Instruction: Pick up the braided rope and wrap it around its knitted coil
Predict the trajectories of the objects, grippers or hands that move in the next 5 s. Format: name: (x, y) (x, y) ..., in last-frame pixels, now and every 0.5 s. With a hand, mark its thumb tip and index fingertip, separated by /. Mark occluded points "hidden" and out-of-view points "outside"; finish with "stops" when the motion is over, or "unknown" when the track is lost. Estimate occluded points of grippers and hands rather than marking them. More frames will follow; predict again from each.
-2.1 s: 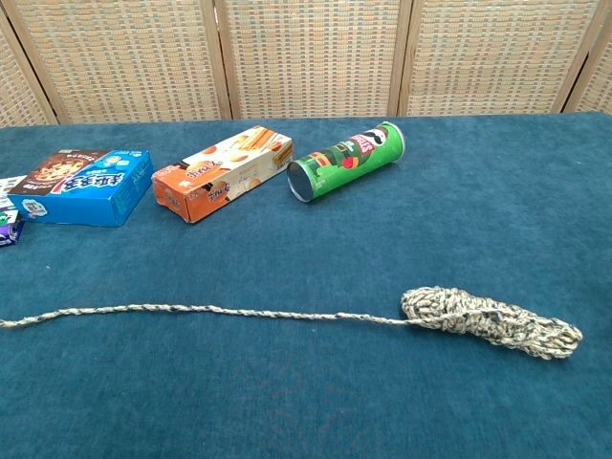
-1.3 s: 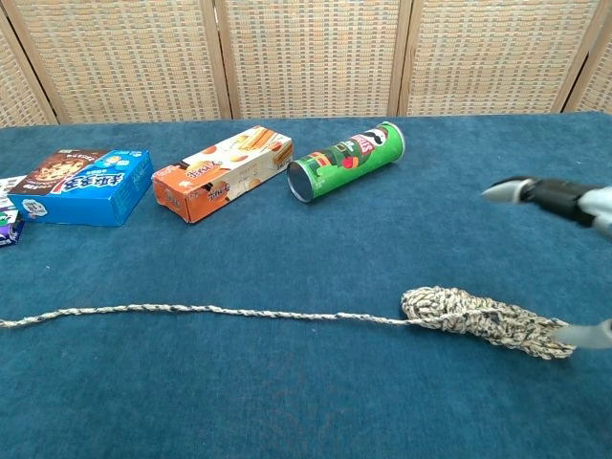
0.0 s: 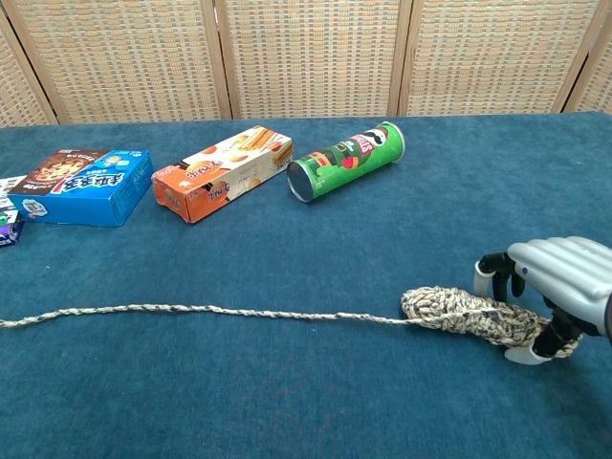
braided rope coil with loose end: (486, 321) (485, 314) (478, 299) (475, 295) (476, 293) (479, 290) (478, 287) (481, 285) (479, 283) (468, 276) (429, 244)
left robot hand: outside outside (28, 312)/(57, 254) (49, 313)/(69, 270) (68, 316)/(79, 288) (76, 319)/(83, 301) (79, 318)/(84, 305) (78, 318)/(82, 305) (74, 305)/(79, 303) (68, 282)/(74, 279) (46, 228)/(54, 225)
right robot hand: (508, 354)/(480, 295) (499, 340)/(488, 295) (496, 325)/(484, 281) (495, 320)/(482, 276) (496, 319)/(483, 274) (499, 317)/(485, 272) (499, 314)/(485, 268) (501, 313)/(487, 267) (499, 311)/(486, 265) (488, 304)/(475, 257) (450, 272)/(437, 223)

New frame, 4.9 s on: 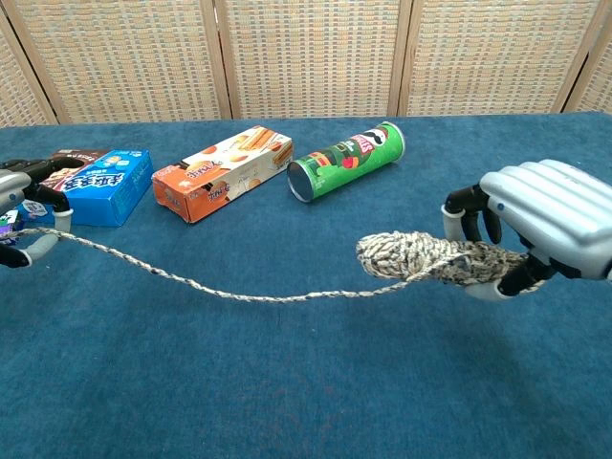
braided rope coil with loose end: (447, 262) (358, 172) (308, 168) (314, 199) (310, 198) (311, 194) (292, 161) (298, 111) (302, 110) (274, 139) (247, 173)
left robot hand: (55, 237)/(62, 233) (12, 192)/(21, 190) (27, 186)/(39, 185) outside outside outside (81, 0)/(90, 0) (97, 49)/(107, 53) (132, 76)/(143, 85) (207, 0)/(220, 0) outside
right robot hand: (468, 290)/(454, 242) (378, 199)/(366, 149) (327, 189)/(314, 149) (336, 220)/(317, 183) (335, 219)/(313, 179) (340, 216)/(313, 172) (318, 191)/(300, 136) (310, 139)/(314, 91) (308, 132)/(318, 90) (285, 164)/(286, 114) (264, 196)/(253, 147)

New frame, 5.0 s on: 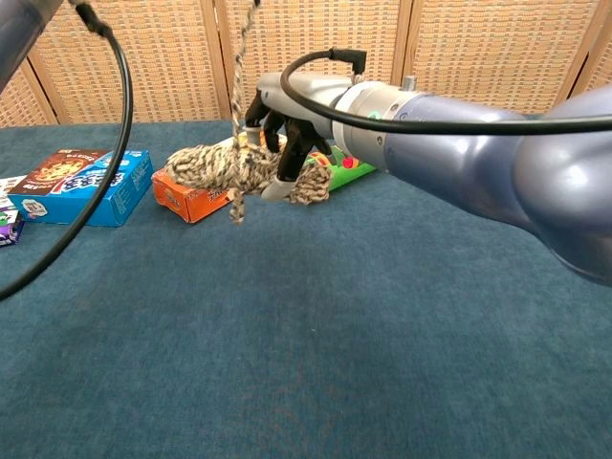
braided rope coil with loose end: (247, 173) (213, 175) (184, 120) (204, 63) (238, 43) (263, 41) (289, 59) (301, 87) (282, 114) (251, 138) (223, 134)
left robot hand: outside outside (133, 0)/(144, 0) (149, 44)/(159, 47) (140, 91)/(151, 98) (141, 126)/(152, 132) (142, 146)/(154, 153) (156, 144)/(169, 151) (196, 76)/(211, 83) (230, 1)/(244, 10) (218, 20)/(230, 28)
right robot hand: (264, 196)/(253, 147) (236, 202)/(225, 148) (201, 155)/(211, 104) (201, 91)/(229, 53) (221, 58)/(249, 28) (250, 56)/(281, 30) (281, 76)/(310, 51) (296, 108)/(321, 77) (285, 139)/(298, 96) (263, 165)/(265, 116) (241, 164)/(242, 114)

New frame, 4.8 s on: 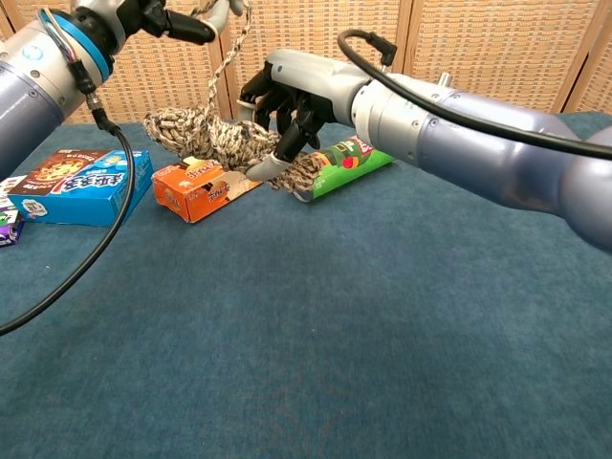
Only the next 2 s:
braided rope coil with loose end: (229, 146) (214, 116) (214, 103) (217, 95) (231, 94)
left robot hand: (226, 2)/(238, 11) (207, 48)/(219, 54) (213, 78)/(221, 72) (212, 123)/(218, 51) (141, 136)/(150, 21)
right robot hand: (248, 174)/(245, 123) (231, 149)/(238, 99) (226, 137)/(238, 89) (225, 129)/(240, 82) (240, 126)/(253, 78)

